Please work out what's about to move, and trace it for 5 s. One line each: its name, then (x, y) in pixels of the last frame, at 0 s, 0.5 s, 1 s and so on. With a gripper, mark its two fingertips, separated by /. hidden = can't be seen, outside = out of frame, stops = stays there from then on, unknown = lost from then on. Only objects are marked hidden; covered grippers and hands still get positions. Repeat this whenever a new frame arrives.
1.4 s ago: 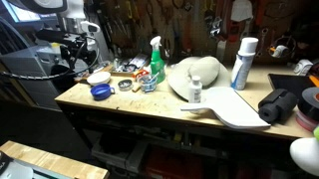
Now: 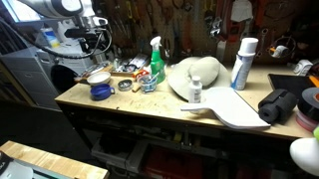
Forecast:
gripper: (108, 59)/(93, 59) (113, 64)/(99, 65) (117, 64)/(104, 65) (120, 71)/(111, 72) (119, 73)/(115, 73) (118, 73)/(118, 73) (121, 67)/(114, 68) (114, 64)/(101, 65) (113, 70)/(105, 69) (113, 71)/(106, 70) (112, 73)/(108, 72)

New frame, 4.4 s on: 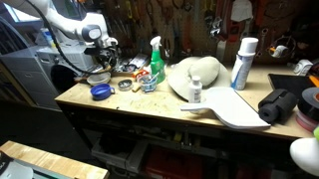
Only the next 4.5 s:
small metal piece: hidden hidden hidden (108, 73) (105, 63) (101, 66) (99, 71) (99, 77) (99, 79) (99, 81)
gripper: (113, 71)/(106, 70) (111, 73)/(108, 72) (113, 73)/(110, 73) (112, 73)/(112, 73) (112, 65)/(111, 65) (105, 67)/(105, 67) (100, 74)/(100, 74) (101, 76)/(96, 75) (107, 68)/(95, 67) (102, 61)/(88, 61)

